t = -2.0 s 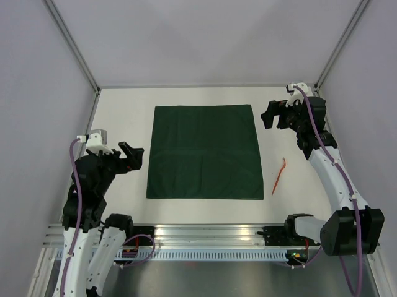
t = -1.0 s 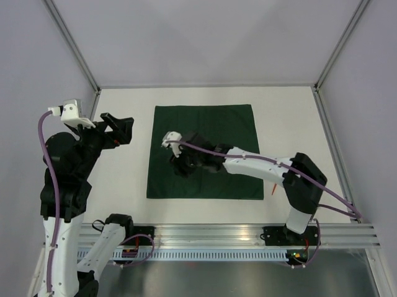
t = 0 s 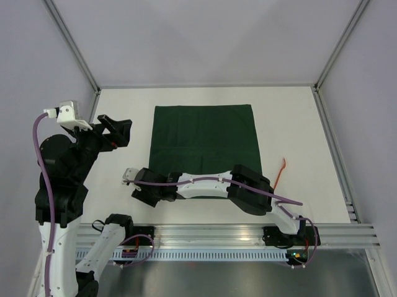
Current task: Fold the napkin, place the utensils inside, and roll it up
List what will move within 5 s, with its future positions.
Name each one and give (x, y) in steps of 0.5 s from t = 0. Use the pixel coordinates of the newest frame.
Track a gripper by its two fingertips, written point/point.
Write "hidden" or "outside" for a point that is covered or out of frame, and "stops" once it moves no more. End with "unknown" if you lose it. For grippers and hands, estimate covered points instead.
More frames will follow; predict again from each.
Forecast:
dark green napkin: (205, 153) (205, 153) (204, 153) (204, 154) (206, 154) (207, 154) (212, 148) (217, 144) (220, 142) stops
robot's left gripper: (106, 123)/(130, 119) (106, 125)/(129, 121) (105, 126)/(128, 122) (104, 127)/(127, 123) (104, 127)/(127, 124) (104, 126)/(128, 123) (115, 116)/(137, 113) (127, 115)/(148, 112) (130, 116)/(151, 113) stops
robot's right gripper: (147, 199)/(152, 188) (148, 198)/(153, 188) (150, 194)/(150, 193) (151, 193)/(151, 193) (144, 190)/(144, 190) (160, 169)/(160, 169) (185, 136)/(185, 136) (207, 121)/(207, 121) (220, 117)/(220, 117) (227, 112)/(227, 112) (232, 110)/(232, 110)

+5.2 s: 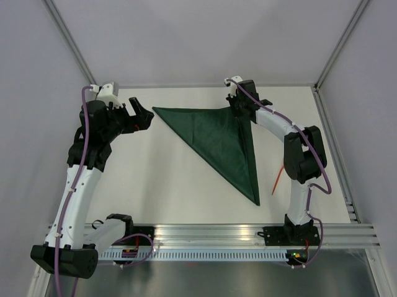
orange plastic fork: (279, 175) (279, 175) (279, 175) (279, 175) (279, 175) (279, 175) (279, 175) (279, 175) (279, 175) (285, 177) (289, 176)
robot's left gripper: (132, 116)/(152, 114) (132, 117)/(152, 114) (133, 117)/(152, 114) (133, 117)/(153, 114) (133, 118)/(153, 115) (134, 118)/(153, 115) (134, 118)/(154, 115) (134, 125)/(154, 123) (135, 129)/(154, 127) stops
robot's right gripper: (234, 110)/(234, 110) (238, 109)/(238, 109) (240, 110)/(240, 110) (242, 110)/(242, 110) (242, 106)/(242, 106) (243, 107)/(243, 107) (239, 113)/(250, 109) (266, 133)/(279, 129) (278, 162)/(288, 158) (280, 168)/(286, 165) (285, 165)/(285, 165)

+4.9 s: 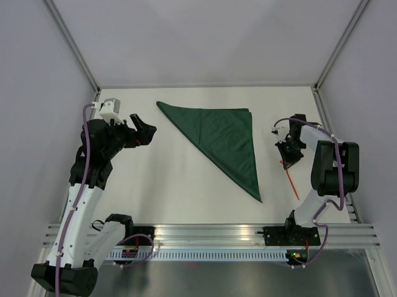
orange plastic fork: (290, 179) (264, 147) (226, 141) (205, 145) (202, 145) (203, 143) (204, 139) (204, 142) (204, 147) stops
robot's right gripper: (285, 167)/(285, 167) (270, 128)/(270, 128) (210, 132)/(210, 132) (196, 135)/(196, 135) (196, 137)/(196, 137) (197, 133)/(197, 133) (197, 128)/(197, 128) (198, 128)/(198, 128) (196, 133)/(199, 130) (201, 136)/(204, 133) (202, 138)/(204, 135)

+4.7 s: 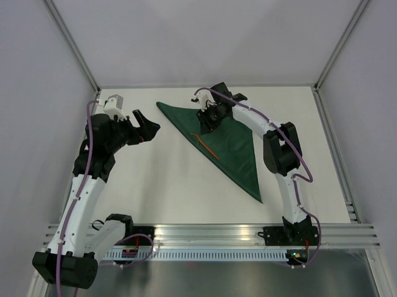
robot's right gripper: (202, 133)/(205, 130) (201, 144)/(203, 141) (203, 142)/(205, 139) (202, 142)/(205, 139) (202, 143)/(205, 140) (203, 144)/(205, 143) (202, 140)/(202, 140) (203, 145)/(203, 145) stops

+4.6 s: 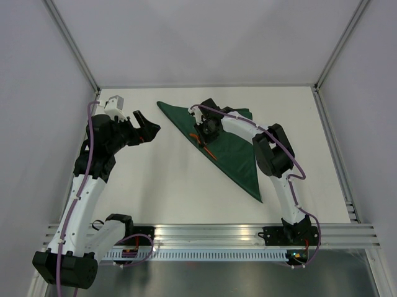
robot's right gripper: (203, 145)/(203, 145) (201, 146)/(205, 144) (199, 136)/(201, 135) (194, 132)/(194, 132) (192, 135)/(192, 135) (192, 135)/(192, 135) (194, 136)/(194, 136) (198, 133)/(198, 133) (199, 134)/(199, 133) (203, 138)/(205, 136) (203, 140)/(206, 138)

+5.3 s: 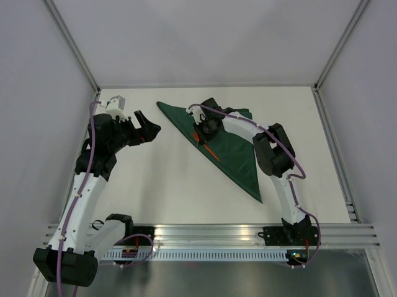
robot's left gripper: (142, 130)/(159, 127) (142, 130)/(159, 127) (142, 130)/(159, 127) (142, 130)/(159, 127) (142, 130)/(159, 127) (145, 130)/(162, 127) (203, 149)/(219, 163) (235, 183)/(244, 203) (252, 188)/(259, 207) (254, 193)/(259, 209) (259, 198)/(261, 204)
robot's right gripper: (202, 142)/(203, 141) (202, 142)/(202, 142) (202, 141)/(202, 141) (201, 141)/(201, 141) (200, 141)/(201, 141) (200, 141)/(203, 139) (266, 92)/(270, 92) (282, 105)/(286, 105) stops

